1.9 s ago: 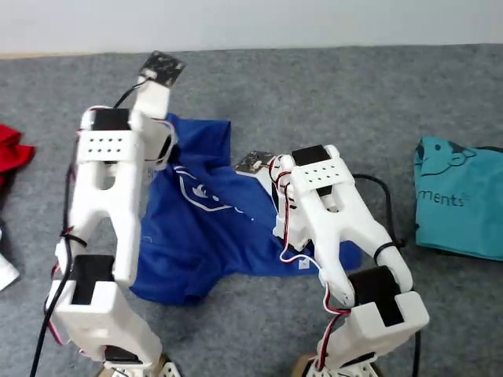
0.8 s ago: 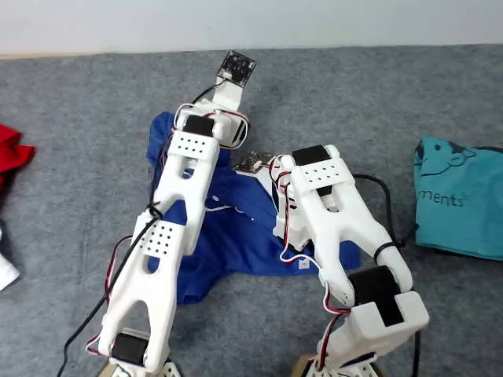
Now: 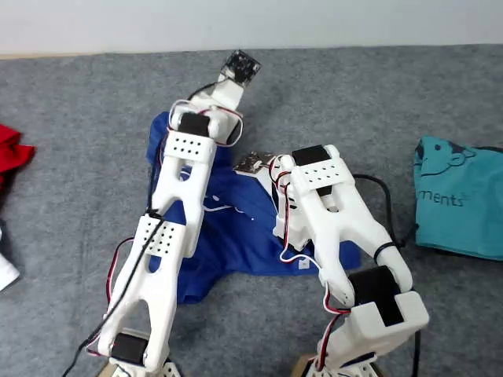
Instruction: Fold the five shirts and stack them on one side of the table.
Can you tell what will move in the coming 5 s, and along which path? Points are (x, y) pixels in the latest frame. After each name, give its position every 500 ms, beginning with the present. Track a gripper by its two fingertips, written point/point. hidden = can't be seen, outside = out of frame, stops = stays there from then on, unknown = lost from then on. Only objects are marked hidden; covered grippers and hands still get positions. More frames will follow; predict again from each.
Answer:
left gripper: (205, 131)/(210, 134) (197, 111)/(202, 113) (136, 122)/(141, 124) (130, 176)/(133, 183) (110, 177)/(122, 196) (96, 171)/(109, 196) (115, 166)/(125, 192) (121, 166)/(131, 193) (128, 169)/(136, 196) (138, 171)/(143, 188) (133, 149)/(137, 155)
right gripper: (288, 215)/(293, 212) (288, 215)/(293, 212) (299, 211)/(304, 207) (301, 210)/(306, 207) (301, 210)/(306, 207) (301, 210)/(306, 207) (301, 210)/(306, 207) (301, 210)/(306, 207) (301, 210)/(306, 207) (301, 210)/(306, 207) (309, 201)/(313, 198)

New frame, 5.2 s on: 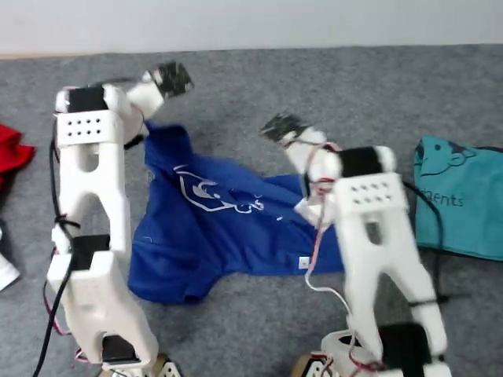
blue printed T-shirt: (222, 219) (221, 183) (196, 164) (202, 247) (223, 214) (235, 202) (246, 189) (242, 197) (234, 211) (228, 221) (228, 221)
left gripper: (130, 134)/(134, 140) (97, 46)/(103, 51) (4, 14)/(19, 27) (0, 126)/(0, 129) (26, 71)/(42, 82) (69, 60)/(82, 67) (112, 48)/(122, 52) (127, 71)/(135, 75) (135, 102)/(141, 106) (145, 131)/(150, 135) (149, 137)/(154, 141)
right gripper: (314, 195)/(318, 192) (379, 161)/(387, 157) (421, 144)/(435, 141) (461, 195)/(479, 190) (448, 175)/(466, 170) (435, 152)/(452, 149) (423, 129)/(439, 127) (386, 135)/(405, 130) (343, 150)/(365, 140) (302, 157)/(327, 144) (275, 148)/(299, 136)

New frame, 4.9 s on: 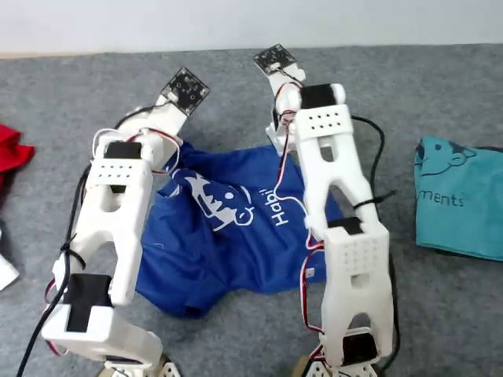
blue printed T-shirt: (228, 221) (228, 221) (228, 221) (229, 220) (232, 210) (238, 198) (239, 162) (226, 176) (213, 190) (214, 190) (224, 181)
left gripper: (149, 137)/(154, 141) (149, 139)/(154, 143) (149, 139)/(154, 143) (150, 141)/(155, 145) (141, 123)/(145, 126) (128, 100)/(135, 103) (109, 42)/(121, 48) (78, 58)/(92, 66) (46, 75)/(63, 84) (29, 69)/(47, 79) (20, 48)/(38, 59)
right gripper: (277, 147)/(302, 135) (267, 152)/(290, 142) (274, 156)/(281, 152) (270, 137)/(276, 135) (297, 109)/(303, 106) (322, 75)/(329, 71) (377, 34)/(387, 30) (382, 75)/(395, 70) (388, 116)/(404, 111) (408, 131)/(426, 128) (438, 129)/(457, 128)

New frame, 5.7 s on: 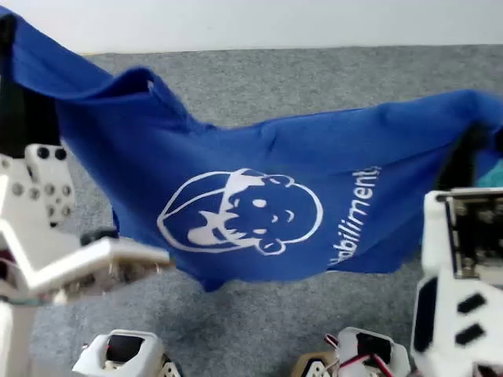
blue printed T-shirt: (239, 169) (225, 160) (213, 179) (206, 206) (220, 196) (232, 194) (231, 223) (230, 239) (231, 243) stops
left gripper: (8, 19)/(25, 31) (0, 41)/(0, 46) (0, 80)/(0, 81) (12, 103)/(13, 102) (74, 73)/(79, 76) (125, 64)/(132, 70) (132, 141)/(135, 148) (142, 197)/(144, 204) (150, 230)/(151, 238) (149, 242)/(150, 258) (148, 236)/(149, 258)
right gripper: (479, 126)/(500, 129) (483, 119)/(501, 124) (479, 123)/(499, 127) (452, 126)/(473, 125) (407, 114)/(421, 112) (369, 114)/(376, 111) (355, 162)/(361, 158) (347, 202)/(352, 198) (344, 225)/(349, 221) (343, 231)/(348, 227) (343, 231)/(348, 227)

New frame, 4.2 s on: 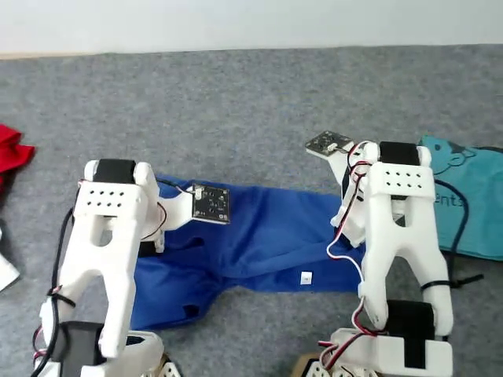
left gripper: (152, 242)/(152, 251) (148, 243)/(149, 262) (148, 232)/(149, 256) (148, 221)/(152, 247) (147, 210)/(157, 236) (140, 196)/(158, 217) (137, 193)/(156, 212) (136, 194)/(155, 215) (151, 226)/(164, 250) (166, 269)/(176, 296) (162, 280)/(174, 307)
right gripper: (343, 231)/(348, 227) (343, 231)/(348, 227) (343, 231)/(348, 227) (345, 231)/(354, 224) (350, 230)/(369, 215) (343, 213)/(361, 201) (339, 200)/(352, 193) (332, 183)/(350, 172) (353, 200)/(376, 187) (395, 242)/(418, 231) (410, 271)/(434, 262)

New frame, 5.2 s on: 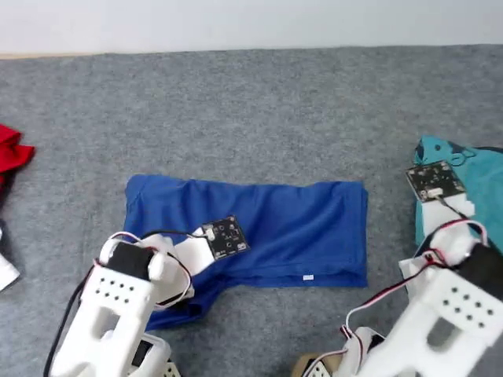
left gripper: (163, 284)/(175, 309) (167, 291)/(178, 316) (169, 293)/(179, 316) (173, 299)/(176, 306) (177, 268)/(180, 274) (184, 249)/(187, 257) (176, 266)/(181, 287) (169, 285)/(176, 309) (166, 291)/(181, 312) stops

